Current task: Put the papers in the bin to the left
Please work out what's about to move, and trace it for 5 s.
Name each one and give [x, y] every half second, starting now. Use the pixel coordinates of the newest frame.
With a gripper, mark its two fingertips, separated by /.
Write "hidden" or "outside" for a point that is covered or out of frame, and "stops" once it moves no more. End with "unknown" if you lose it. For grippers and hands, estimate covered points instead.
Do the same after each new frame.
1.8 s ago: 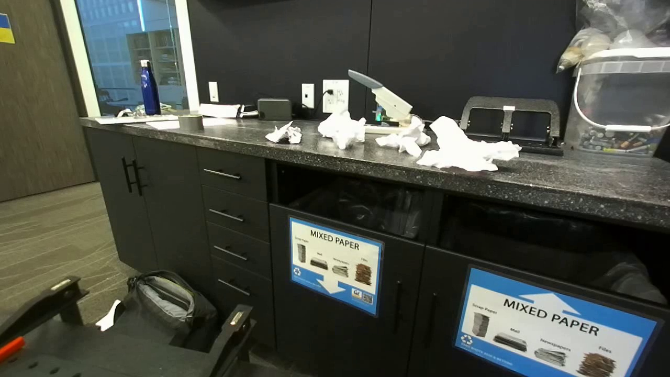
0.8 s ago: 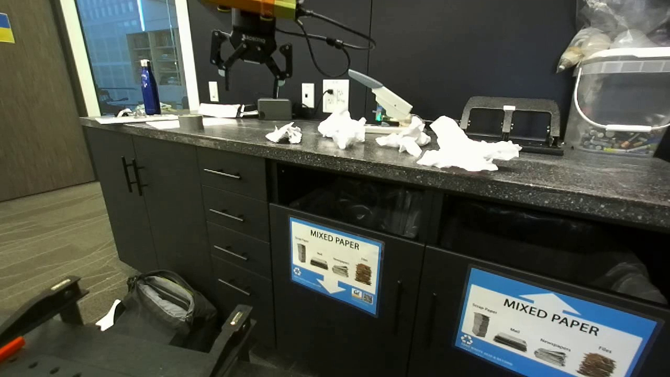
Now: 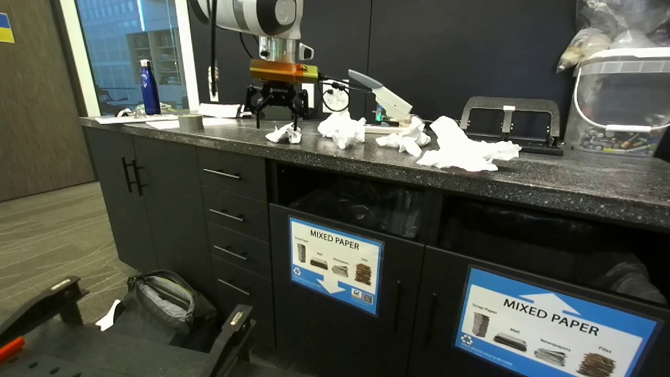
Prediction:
small crumpled white paper: [284, 133] [284, 133] [284, 133] [283, 134] [276, 140] [259, 164] [253, 195] [265, 195] [285, 191] [306, 188] [326, 190]
gripper: [294, 129]/[261, 127] [293, 134]/[262, 133] [301, 135]/[270, 136] [298, 140]/[282, 141] [284, 144]/[283, 144] [266, 169]/[263, 169] [257, 203]/[254, 203] [261, 204]/[258, 203] [274, 207]/[271, 207] [297, 197]/[296, 196] [322, 199]/[315, 195]

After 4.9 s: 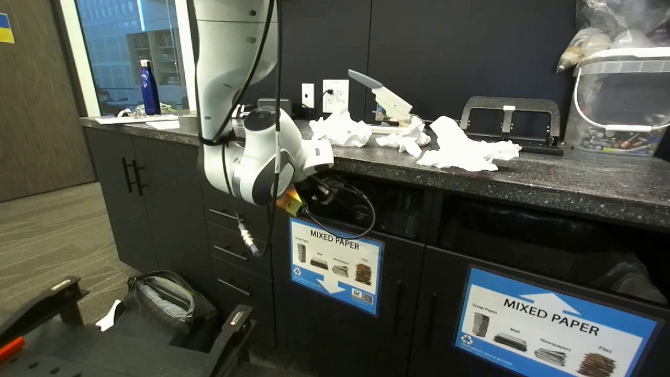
long crumpled white paper: [340, 131] [340, 131] [340, 131] [340, 131] [340, 131] [342, 131] [345, 131] [346, 129] [339, 131] [327, 135] [311, 145]
gripper: [321, 197]/[316, 194] [329, 202]/[311, 192] [301, 199]/[278, 186] [265, 158]/[239, 146] [288, 108]/[271, 95] [336, 133]/[325, 124] [349, 139]/[344, 134] [350, 144]/[348, 142] [337, 146]/[335, 145] [328, 150]/[324, 149] [319, 152]/[314, 150]

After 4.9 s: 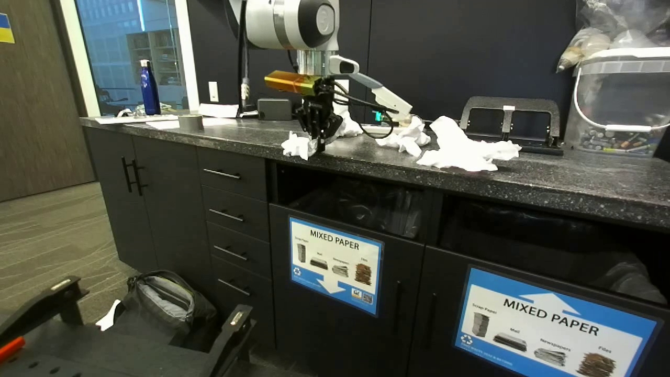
long crumpled white paper: [316, 138] [276, 189] [270, 201] [284, 198] [306, 191] [319, 199] [328, 200] hidden hidden hidden hidden
gripper: [321, 151]/[317, 149] [280, 200]/[275, 198] [280, 211]/[275, 209] [290, 208]/[285, 207] [317, 192]/[312, 191] [331, 194]/[327, 192] [344, 190]/[337, 188] [352, 194]/[331, 186] [351, 195]/[326, 188] [350, 204]/[324, 199] [335, 205]/[308, 201]

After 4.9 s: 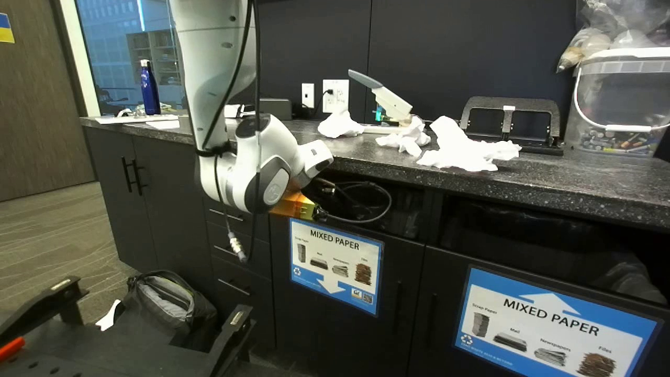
crumpled white paper wad: [340, 125] [340, 125] [340, 125] [341, 125] [342, 125] [344, 126] [349, 125] [355, 125] [354, 126] [352, 127] [352, 132]
gripper: [338, 206]/[312, 202] [309, 188]/[279, 186] [290, 149]/[258, 145] [341, 119]/[312, 113] [347, 131]/[321, 123] [346, 131]/[323, 123] [344, 131]/[332, 128] [343, 129]/[342, 129] [347, 131]/[344, 131] [341, 134]/[338, 134] [345, 142]/[342, 142]

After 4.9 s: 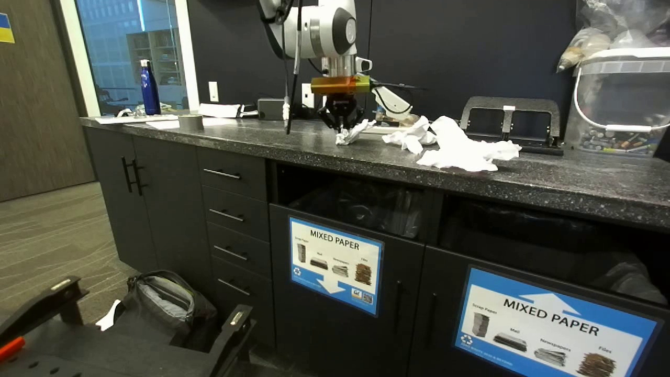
crumpled white paper wad: [353, 131] [344, 143] [317, 198] [303, 199] [312, 204] [317, 195] [326, 187] hidden hidden hidden hidden
gripper: [345, 141]/[342, 141] [335, 155]/[332, 154] [300, 208]/[297, 207] [283, 207]/[280, 206] [290, 218]/[287, 217] [300, 210]/[297, 210] [310, 197]/[307, 196] [331, 200]/[318, 197] [336, 214]/[310, 209] [321, 198]/[291, 198] [323, 147]/[293, 149]

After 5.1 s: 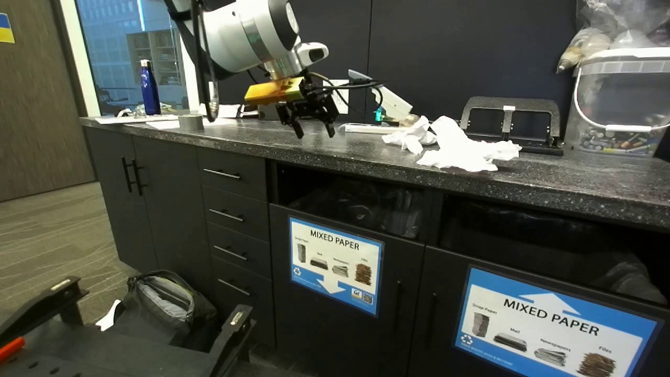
twisted crumpled white paper: [410, 136] [410, 136] [410, 136] [410, 136] [410, 136] [417, 137] [416, 137] [414, 137] [393, 138] [360, 141] [339, 143]
gripper: [331, 134]/[302, 136] [368, 109]/[342, 110] [396, 123]/[371, 125] [407, 124]/[383, 126] [409, 132]/[385, 134] [420, 139]/[395, 141] [421, 144]/[408, 145] [415, 147]/[409, 148] [399, 155]/[393, 155] [367, 161]/[360, 161] [328, 166]/[320, 165]

